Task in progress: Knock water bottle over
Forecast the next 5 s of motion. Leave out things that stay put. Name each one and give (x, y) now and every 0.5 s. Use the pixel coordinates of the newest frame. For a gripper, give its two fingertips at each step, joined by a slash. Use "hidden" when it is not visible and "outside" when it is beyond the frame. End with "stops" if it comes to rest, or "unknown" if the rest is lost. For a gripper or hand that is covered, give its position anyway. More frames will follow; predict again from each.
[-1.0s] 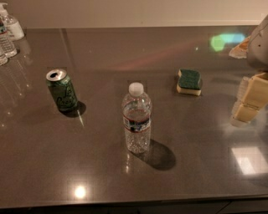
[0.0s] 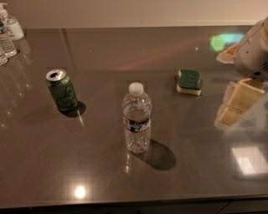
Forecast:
clear plastic water bottle: (137, 119) (137, 119) (137, 119) (137, 119) (137, 119) (137, 119) (137, 119) (137, 118) (137, 114) (151, 109) (166, 104)
robot gripper with yellow fingers: (218, 126)/(218, 59) (193, 133)/(194, 69) (177, 140)/(177, 77) (162, 146)/(161, 84) (153, 145)/(151, 83) (145, 143)/(142, 82) (139, 144)/(134, 83) (129, 134)/(127, 92) (127, 122)/(127, 99) (141, 117)/(140, 96) (155, 112)/(153, 92)

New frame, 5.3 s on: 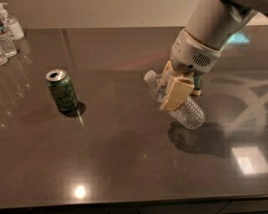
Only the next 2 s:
clear plastic water bottle: (176, 101) (183, 107) (187, 115) stops
robot gripper with yellow fingers: (165, 109)/(161, 90) (173, 117)/(170, 98) (177, 127)/(174, 107) (178, 131)/(175, 111) (177, 133)/(174, 112)

